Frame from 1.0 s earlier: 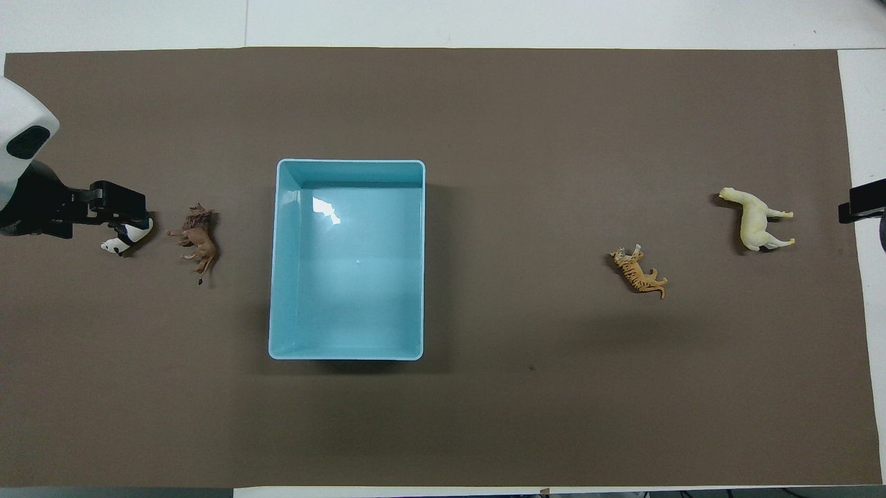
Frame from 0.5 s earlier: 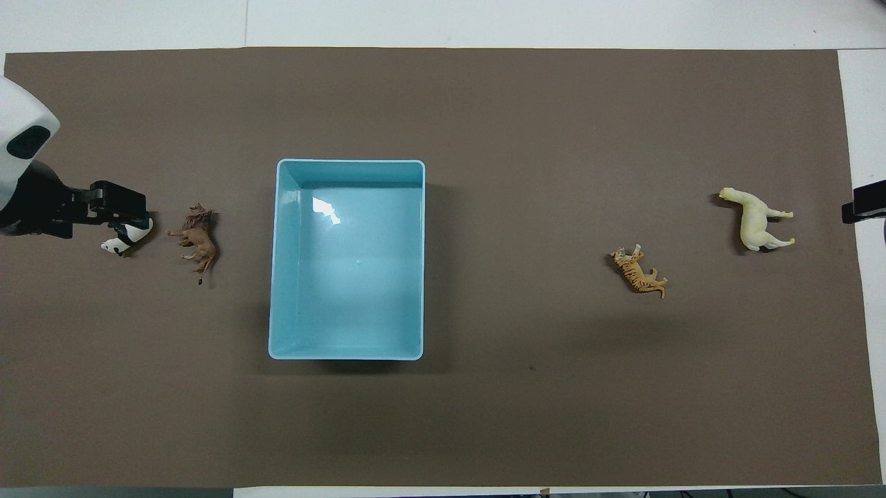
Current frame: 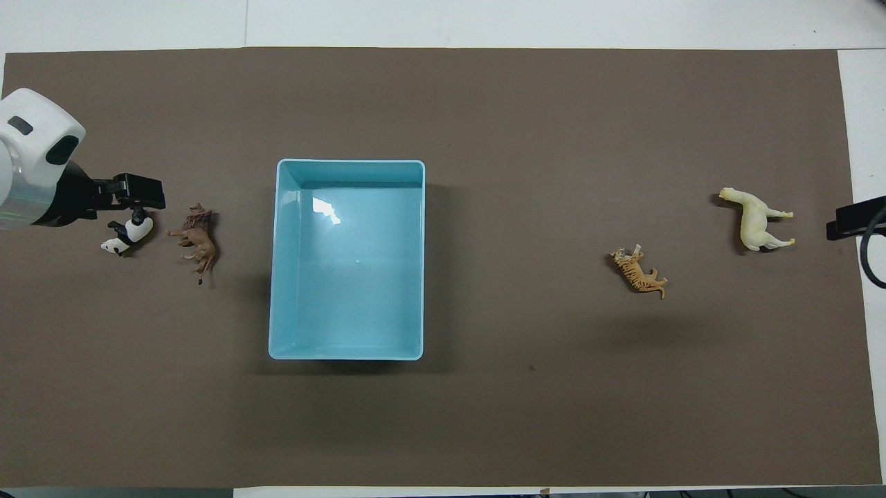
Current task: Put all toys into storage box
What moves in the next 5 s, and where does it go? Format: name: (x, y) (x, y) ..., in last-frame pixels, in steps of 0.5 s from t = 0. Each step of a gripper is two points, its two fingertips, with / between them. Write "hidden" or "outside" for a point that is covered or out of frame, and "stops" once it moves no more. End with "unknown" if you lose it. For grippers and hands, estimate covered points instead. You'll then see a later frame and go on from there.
brown toy lion: (197, 242) (197, 242) (197, 242) (201, 233) (239, 199) (341, 253) (361, 264) (361, 264) hidden hidden (349, 266)
cream toy llama: (756, 221) (756, 221) (756, 221) (756, 221) (756, 213) (750, 204) (682, 175) (599, 156) hidden hidden (383, 264)
robot's left gripper: (157, 200)/(93, 210) (202, 214)/(153, 225) (217, 221)/(173, 231) (198, 212)/(178, 216) (235, 177)/(214, 187) (332, 216)/(294, 234) (153, 178)/(94, 194) (103, 206)/(47, 207) (126, 234)/(76, 222) (145, 248)/(99, 233) (130, 245)/(114, 241)
robot's right gripper: outside/(833, 232) (863, 254)/(805, 252) (821, 224)/(768, 233) (803, 214)/(752, 225) (781, 221)/(742, 230) (763, 216)/(743, 221) (730, 193)/(706, 197) (518, 203)/(490, 205) (370, 275)/(346, 279) (399, 272)/(345, 276) (565, 176)/(504, 181)

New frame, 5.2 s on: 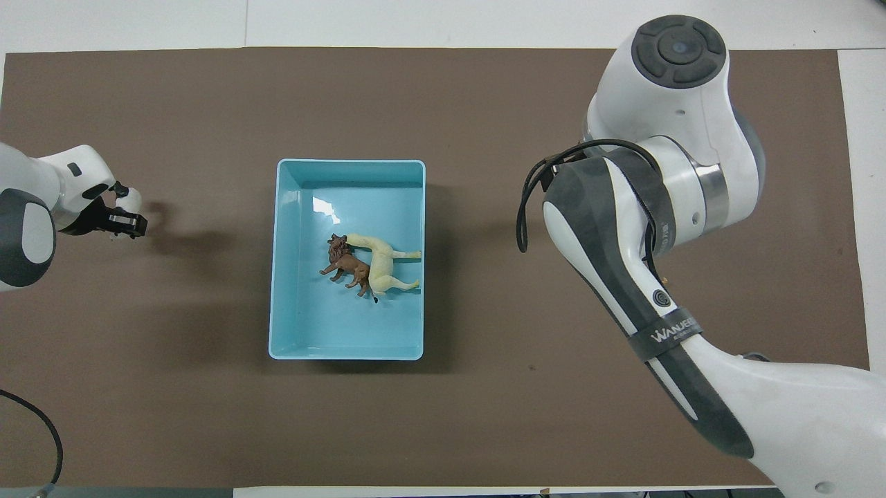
brown toy lion: (349, 266) (349, 266) (349, 267) (344, 271) (341, 273) (341, 274) (341, 274) hidden (334, 279) stops
black and white toy panda: (123, 208) (262, 203) hidden (336, 220) stops
orange striped toy tiger: hidden (638, 271) (638, 271) (638, 271) (634, 269) hidden hidden hidden (356, 271) stops
robot's left gripper: (134, 233)/(117, 230) (282, 210)/(263, 214) (345, 243)/(329, 249) (342, 230)/(292, 251) (185, 216)/(122, 234) (145, 220)/(80, 235) (135, 231)/(66, 244) stops
robot's right gripper: (613, 171)/(556, 185) (643, 212)/(600, 239) (665, 229)/(625, 258) (655, 251)/(622, 285) (640, 264)/(627, 276) (591, 258)/(577, 269) (437, 243)/(417, 251) (382, 265)/(354, 275) (453, 204)/(392, 212) (670, 109)/(605, 115) (833, 162)/(764, 167)

